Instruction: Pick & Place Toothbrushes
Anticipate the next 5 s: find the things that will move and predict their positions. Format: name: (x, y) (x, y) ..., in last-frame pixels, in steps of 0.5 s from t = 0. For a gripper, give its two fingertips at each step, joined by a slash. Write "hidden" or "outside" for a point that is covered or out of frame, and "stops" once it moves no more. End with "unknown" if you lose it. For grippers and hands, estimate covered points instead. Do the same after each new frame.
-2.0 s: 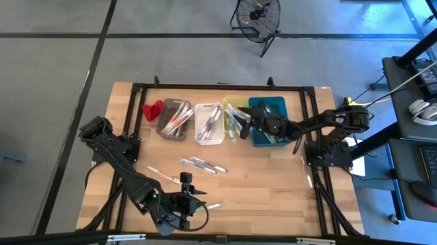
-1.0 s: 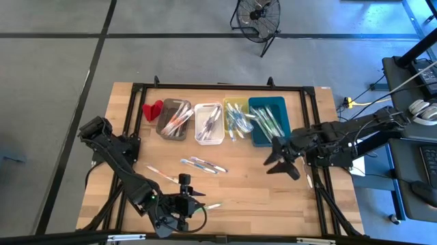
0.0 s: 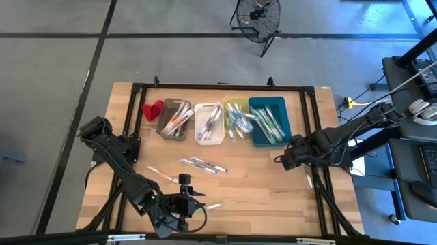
robot's right gripper: (294, 163)/(299, 162) (284, 168)/(285, 167) (285, 175)/(286, 175) (298, 168)/(301, 167) (299, 172)/(304, 170) (304, 173)/(310, 171) (301, 174)/(307, 172) (303, 175)/(310, 173) (305, 177)/(313, 175) (304, 178)/(309, 177) (304, 178)/(307, 177)

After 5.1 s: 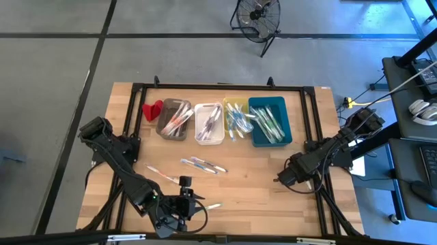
purple wrapped toothbrush: (305, 173) (305, 173) (303, 173) (290, 173) (264, 178) (240, 203) (233, 209) (227, 202) (228, 197) stops
robot's left gripper: (204, 199)/(204, 207) (204, 199)/(204, 207) (204, 199)/(204, 207) (204, 199)/(204, 207) (202, 202)/(201, 210) (205, 205)/(205, 214) (217, 201)/(217, 210) (223, 198)/(223, 207) (226, 192)/(227, 201) (229, 188)/(229, 196) (228, 193)/(228, 194)
robot's right gripper: (303, 178)/(307, 177) (304, 177)/(306, 177) (304, 179)/(304, 179) (298, 180)/(299, 180) (273, 190)/(274, 189) (243, 206)/(243, 205) (233, 209)/(233, 208) (227, 202)/(227, 201) (225, 196)/(225, 196) (225, 197)/(225, 196) (224, 197)/(223, 192)

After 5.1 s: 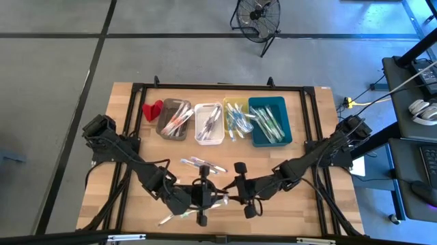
purple wrapped toothbrush: (226, 198) (221, 194) (214, 150) (210, 120) (209, 122) stops
robot's left gripper: (228, 193)/(228, 194) (224, 187)/(224, 188) (219, 147)/(219, 148) (213, 115)/(214, 116) (210, 118)/(211, 119) (209, 121)/(212, 123) (210, 119)/(214, 123) (191, 145)/(192, 151) (166, 171)/(164, 177) (171, 172)/(169, 179) (170, 173)/(168, 179)
robot's right gripper: (224, 198)/(223, 191) (227, 196)/(225, 180) (230, 199)/(227, 185) (231, 203)/(229, 190) (233, 206)/(231, 194) stops

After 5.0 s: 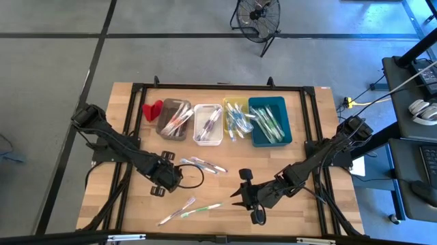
robot's left gripper: (170, 173)/(168, 179) (168, 173)/(167, 179) (166, 171)/(164, 177) (165, 174)/(165, 175) (176, 162)/(176, 162) (187, 118)/(188, 118) (180, 110)/(180, 110) (179, 116)/(179, 116) (180, 119)/(181, 119) (179, 118)/(184, 122) (181, 122)/(183, 125)

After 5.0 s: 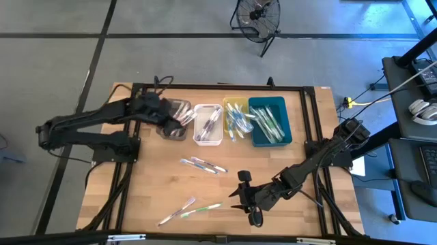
blue wrapped toothbrush: (199, 166) (199, 166) (199, 166) (199, 166) (199, 166) (199, 166) (199, 165) (195, 167) (197, 188) (201, 203) (210, 200)
robot's left gripper: (181, 122)/(183, 125) (181, 152)/(181, 158) (185, 162)/(183, 169) (186, 157)/(185, 163) (188, 158)/(187, 164) (188, 160)/(187, 166) (186, 164)/(186, 165) (183, 165)/(183, 166) (192, 186)/(192, 186) (197, 200)/(197, 201) (209, 200)/(209, 201)
robot's right gripper: (231, 207)/(229, 197) (231, 207)/(228, 197) (230, 206)/(228, 198) (230, 206)/(228, 198) (230, 207)/(228, 198) (230, 207)/(228, 198) (230, 206)/(229, 199) (230, 206)/(228, 199) (228, 206)/(227, 198) (220, 208)/(218, 198) (217, 205)/(215, 187)

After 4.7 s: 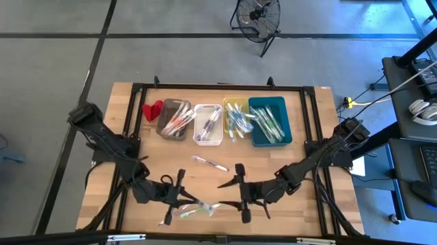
blue wrapped toothbrush: (203, 205) (215, 197) (217, 196) (219, 195) (224, 190) (231, 173) (233, 150) (236, 127) (252, 127) (271, 126) (282, 128)
robot's left gripper: (199, 202)/(199, 202) (214, 197)/(214, 197) (217, 194)/(217, 194) (217, 194)/(216, 194) (217, 191)/(216, 194) (217, 186)/(215, 195) (215, 188)/(213, 196) (207, 198)/(205, 207) (204, 196)/(203, 205) (204, 193)/(203, 202) (203, 191)/(203, 200)
robot's right gripper: (218, 201)/(217, 188) (217, 205)/(215, 186) (216, 203)/(214, 187) (214, 197)/(213, 194) (214, 193)/(214, 192) (226, 177)/(227, 176) (231, 143)/(231, 142) (227, 125)/(227, 124) (243, 132)/(243, 131) (268, 129)/(268, 128) (271, 132)/(271, 131)

